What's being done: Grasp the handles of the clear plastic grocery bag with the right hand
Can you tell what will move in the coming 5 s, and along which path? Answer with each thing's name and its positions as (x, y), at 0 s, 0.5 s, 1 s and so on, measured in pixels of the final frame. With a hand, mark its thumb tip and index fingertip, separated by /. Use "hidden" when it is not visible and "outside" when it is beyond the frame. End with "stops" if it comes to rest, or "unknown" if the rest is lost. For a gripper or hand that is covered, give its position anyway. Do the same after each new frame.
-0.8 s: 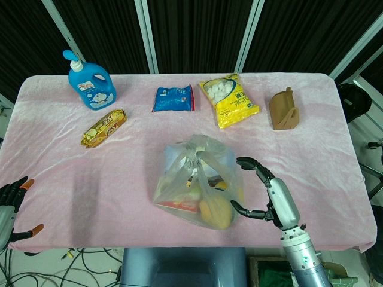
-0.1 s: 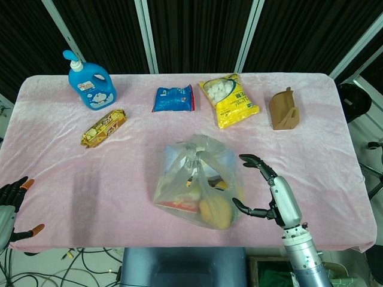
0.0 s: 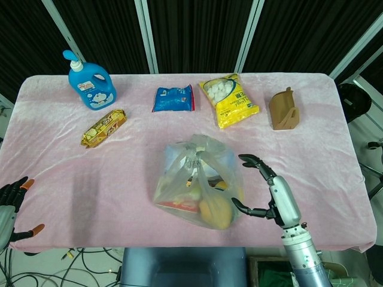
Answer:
right robot hand: (232, 198)/(238, 155) (224, 199)/(230, 157) (205, 197)/(209, 157) (192, 192)/(196, 152) (184, 191)/(190, 152) (183, 198)/(191, 162) (181, 200)/(190, 164) (170, 193)/(173, 165) (160, 183)/(160, 159) (160, 172)/(158, 152) (166, 160)/(167, 152)

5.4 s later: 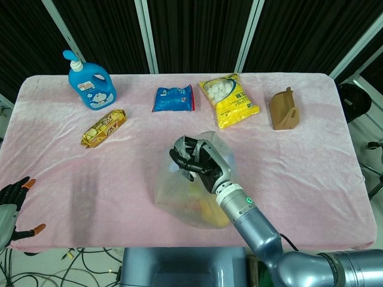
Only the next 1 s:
clear plastic grocery bag: (198, 181) (196, 177) (175, 167)
right robot hand: (171, 150)/(178, 154) (170, 141)/(177, 146) (159, 116)/(167, 121)

